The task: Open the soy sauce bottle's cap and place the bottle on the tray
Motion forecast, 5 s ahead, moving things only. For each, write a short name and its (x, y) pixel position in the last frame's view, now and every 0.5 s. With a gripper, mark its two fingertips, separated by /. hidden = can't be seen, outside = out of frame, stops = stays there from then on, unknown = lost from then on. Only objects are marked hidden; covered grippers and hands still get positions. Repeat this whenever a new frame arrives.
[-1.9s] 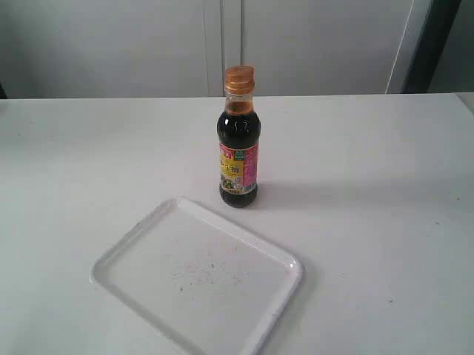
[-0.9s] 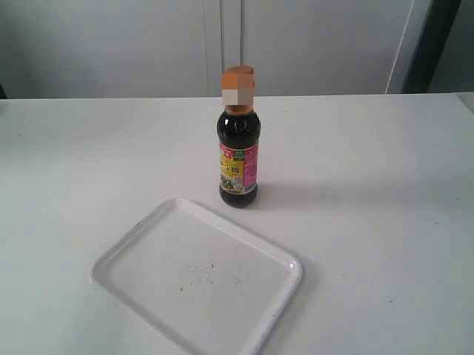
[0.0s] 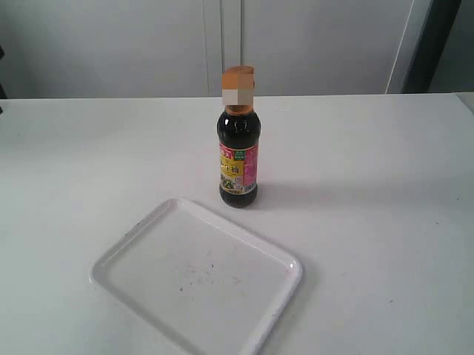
robot's left gripper: outside (91, 44)/(93, 45) (166, 23)/(179, 29) (193, 27)/(234, 51) (243, 49)/(286, 68) (245, 56)/(287, 73) (244, 54)/(286, 75) (237, 46)/(282, 66) (235, 76)/(278, 92) (237, 102)/(278, 118) (239, 125)/(278, 141)

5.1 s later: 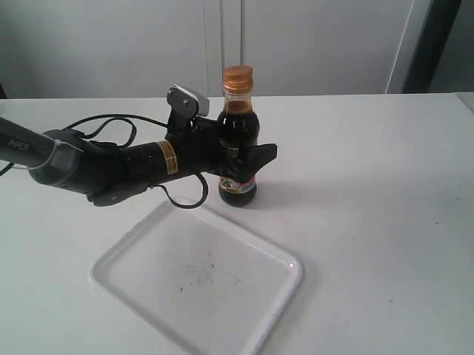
soy sauce bottle with orange flip cap: (238, 141) (245, 145) (247, 147) (247, 147) stops
robot's left gripper: (240, 128)/(278, 145) (254, 137)/(277, 158) (255, 138)/(278, 159) (256, 139)/(278, 160) (256, 139)/(279, 160) (257, 140)/(279, 162) (257, 140)/(279, 162) (257, 140)/(279, 162) (259, 141)/(280, 164) (262, 143)/(282, 168) (261, 143)/(281, 168)
robot's right gripper: outside outside outside outside outside outside outside (338, 122)/(338, 122) (274, 119)/(274, 119) (263, 114)/(263, 114) (262, 99)/(262, 99)

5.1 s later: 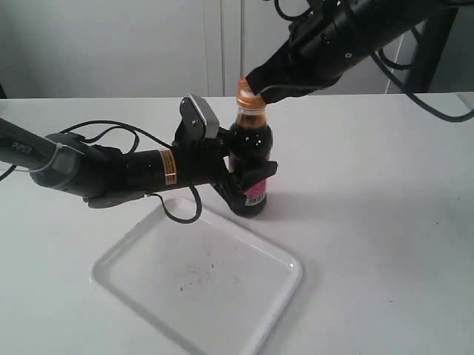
soy sauce bottle with orange flip cap: (250, 149) (251, 148) (251, 147) (251, 146) (245, 116) (224, 126) (202, 165) (188, 193) (179, 200) (178, 202) (170, 204)
robot's left gripper: (261, 143)/(281, 168) (263, 144)/(282, 172) (263, 144)/(282, 172) (261, 141)/(281, 168) (258, 113)/(280, 143) (240, 122)/(264, 156) (217, 163)/(241, 198) (197, 194)/(222, 230) (189, 189)/(216, 221) (189, 192)/(217, 220) (183, 196)/(212, 221)
robot's right gripper: (262, 96)/(262, 96) (261, 56)/(261, 56) (290, 56)/(290, 56) (385, 88)/(385, 88) (435, 105)/(436, 105) (431, 110)/(431, 110) (423, 110)/(423, 110) (422, 108)/(422, 108) stops

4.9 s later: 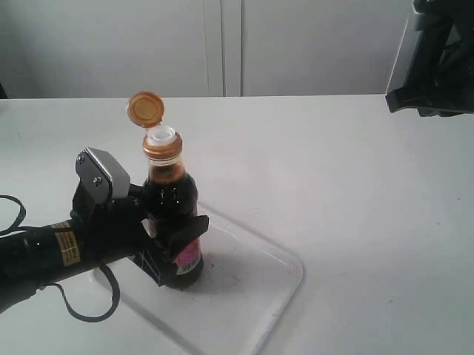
robot's left gripper: (183, 195)/(212, 220) (178, 195)/(218, 232) (165, 150)/(212, 189) (148, 118)/(201, 154) (134, 79)/(192, 111) (114, 51)/(178, 80) (96, 18)/(100, 19) outside outside outside outside
robot's right gripper: (419, 110)/(419, 110) (419, 110)/(419, 110) (419, 110)/(419, 110) (419, 111)/(419, 111) (418, 111)/(418, 111) (417, 108)/(417, 108) (416, 104)/(416, 104) (431, 146)/(431, 146) (471, 133)/(472, 133) outside outside

